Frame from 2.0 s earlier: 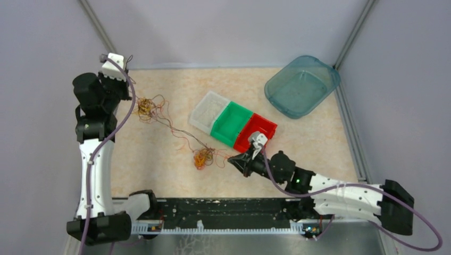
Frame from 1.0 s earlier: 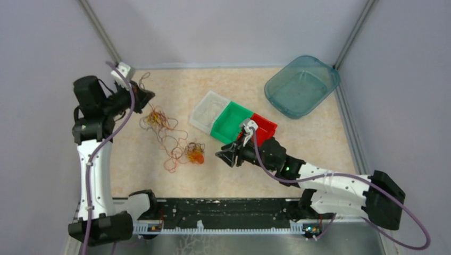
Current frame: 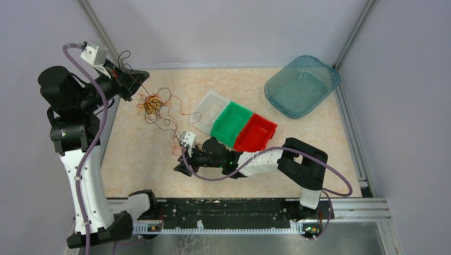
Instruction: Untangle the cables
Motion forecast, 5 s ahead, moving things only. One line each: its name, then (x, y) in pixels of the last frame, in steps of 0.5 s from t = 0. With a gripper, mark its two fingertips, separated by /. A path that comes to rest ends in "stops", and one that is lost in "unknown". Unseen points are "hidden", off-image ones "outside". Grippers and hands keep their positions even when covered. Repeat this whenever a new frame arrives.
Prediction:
tangled cable bundle: (161, 118) (159, 117) (160, 119) (164, 125) (167, 129) (167, 138) (164, 141) (161, 148) (164, 144) stops
orange cable: (175, 127) (172, 126) (173, 130) (187, 136) (198, 134) (213, 129) (255, 121) (336, 107) (283, 102) (257, 114) (257, 115)
orange cable: (185, 155) (187, 156) (190, 154) (196, 159) (196, 158) (196, 158) (195, 160) (191, 164) stops
yellow cable: hidden hidden hidden (193, 158) (193, 156) (192, 156) (191, 158) (186, 163) stops
robot's left gripper: (148, 73)/(148, 73) (146, 70)/(146, 70) (140, 68)/(140, 68) (126, 62)/(126, 62) (132, 81)/(132, 81) (133, 104)/(133, 104) (126, 112)/(126, 112) (133, 116)/(133, 116) (146, 109)/(146, 109) (149, 104)/(149, 104) (150, 102)/(150, 102)
robot's right gripper: (174, 168)/(177, 160) (171, 157)/(175, 151) (186, 157)/(186, 157) (221, 160)/(221, 160) (241, 146)/(241, 146) (263, 122)/(263, 122) (293, 113)/(293, 113) (320, 105)/(320, 105) (278, 107)/(278, 107) (255, 111)/(255, 111) (253, 113)/(253, 113)

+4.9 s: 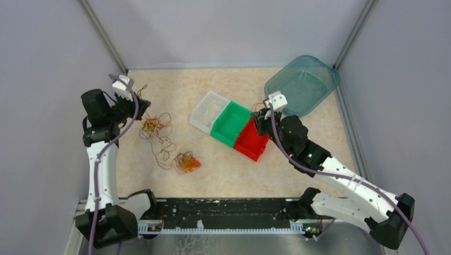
tangled cable bundle: (165, 141) (166, 141) (166, 141) (166, 141) (165, 139) (162, 139) (164, 144) (165, 149) stops
orange cable: (257, 114) (257, 116) (253, 131) (253, 137) stops
robot's left gripper: (150, 102)/(150, 102) (150, 102)/(150, 102) (150, 102)/(150, 102) (150, 101)/(150, 101) (150, 98)/(150, 98) (140, 99)/(140, 99) (141, 113)/(156, 116) (162, 115)/(169, 123) (164, 123)/(171, 133) (169, 136)/(175, 147) (172, 137)/(177, 152)
robot's right gripper: (252, 112)/(252, 112) (254, 113)/(254, 113) (250, 124)/(250, 124) (249, 131)/(255, 130) (247, 119)/(258, 117) (202, 154)/(207, 146) (195, 169)/(195, 169) (194, 145)/(195, 143) (194, 170)/(195, 169) (189, 154)/(189, 154) (191, 167)/(193, 161)

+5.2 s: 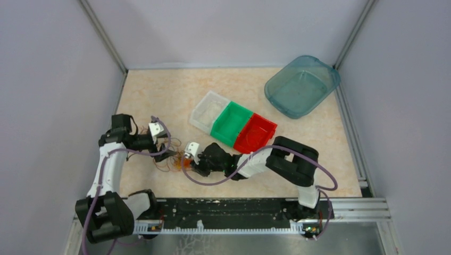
tangled cable bundle: (163, 150) (163, 148) (162, 142) (162, 141) (161, 142) (159, 141) (157, 139) (160, 137) stops
orange cable: (185, 163) (184, 160) (183, 148) (188, 144) (199, 139) (232, 120) (272, 94) (266, 105) (257, 127) (255, 132) (255, 135)
orange cable: (187, 164) (186, 160) (183, 150) (184, 147) (184, 145) (179, 142) (173, 138) (177, 130) (180, 126) stops
yellow cable: (180, 162) (179, 159) (180, 149) (179, 146) (177, 145) (170, 143) (166, 138) (169, 131) (169, 128) stops
robot's left gripper: (171, 136)/(176, 152) (171, 138)/(176, 154) (179, 142)/(181, 155) (181, 149)/(181, 149) (175, 149)/(175, 149) (162, 146)/(162, 146) (156, 144)/(156, 144) (164, 129)/(164, 129) (167, 129)/(167, 129) stops
robot's right gripper: (191, 169)/(193, 166) (189, 161)/(189, 161) (187, 146)/(187, 146) (188, 137)/(188, 137) (216, 136)/(216, 136) (249, 112)/(249, 112) (288, 88)/(288, 88) (269, 101)/(269, 101) (262, 119)/(262, 119) (259, 136)/(259, 136) (253, 125)/(266, 122)

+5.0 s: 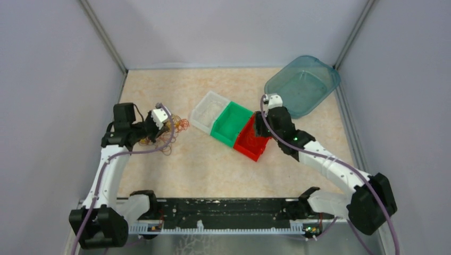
orange cable: (181, 125) (189, 134) (190, 135) (192, 134) (206, 133) (236, 125) (262, 110) (256, 135) (256, 133) (264, 130) (266, 131)
yellow cable: (171, 126) (180, 132) (180, 133) (180, 133) (176, 134) (168, 140) (166, 136) (169, 129) (172, 129) (173, 129) (178, 131)
robot's left gripper: (170, 128)/(170, 128) (179, 137)/(179, 137) (179, 139)/(179, 139) (179, 140)/(179, 140) (171, 135)/(171, 135) (160, 141)/(160, 141) (159, 140)/(159, 140) (168, 130)/(168, 130) (169, 132)/(169, 132) (171, 133)/(171, 133) (175, 133)/(175, 133)
robot's right gripper: (254, 126)/(265, 123) (213, 133)/(223, 122) (192, 144)/(195, 140) (194, 134)/(194, 134) (216, 134)/(216, 134) (249, 121)/(249, 121) (266, 111)/(266, 111) (261, 137)/(261, 137) (262, 133)/(262, 133) (274, 126)/(277, 125) (265, 115)/(277, 112)

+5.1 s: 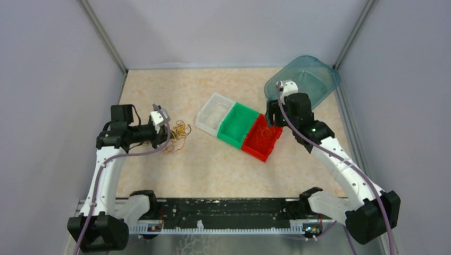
yellow cable: (179, 131) (180, 139) (181, 143) (180, 146) (186, 139) (190, 133) (188, 137) (188, 138) (195, 135) (217, 125) (231, 122)
robot's left gripper: (176, 135)/(176, 135) (178, 143)/(178, 143) (179, 146)/(179, 146) (179, 146)/(179, 146) (175, 135)/(180, 155) (178, 134)/(182, 152) (183, 141)/(184, 145) (184, 139)/(185, 150) (184, 144)/(184, 144) (176, 145)/(176, 145) (157, 142)/(165, 151)
robot's right gripper: (266, 115)/(278, 112) (220, 124)/(230, 112) (178, 142)/(179, 130) (175, 146)/(175, 141) (183, 134)/(183, 134) (191, 127)/(191, 127) (187, 132)/(187, 132) (187, 132)/(187, 132) (196, 123)/(196, 123) (221, 115)/(221, 115) (237, 111)/(237, 111)

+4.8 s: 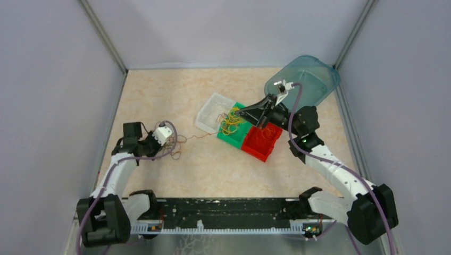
tangled cable bundle: (163, 145) (167, 144) (167, 144) (170, 145) (176, 146) (176, 144) (170, 144) (165, 144) (166, 148) stops
yellow cable: (230, 122) (220, 125) (192, 132) (189, 129) (202, 122) (227, 109) (251, 96) (275, 82) (255, 87) (227, 116) (200, 130)
robot's left gripper: (161, 149)/(161, 149) (167, 120)/(176, 138) (186, 126)/(188, 143) (188, 138)/(188, 138) (187, 143)/(187, 143) (177, 145)/(177, 145) (164, 146)/(164, 146) (161, 150)/(161, 150) (163, 129)/(174, 145) (174, 116)/(182, 134) (186, 121)/(188, 139)
robot's right gripper: (236, 110)/(236, 110) (223, 121)/(223, 121) (191, 124)/(191, 124) (186, 121)/(186, 121) (209, 110)/(209, 110) (238, 97)/(238, 97) (265, 84)/(265, 84) (280, 69)/(280, 69) (261, 76)/(261, 76) (228, 103)/(228, 103) (195, 124)/(195, 124)

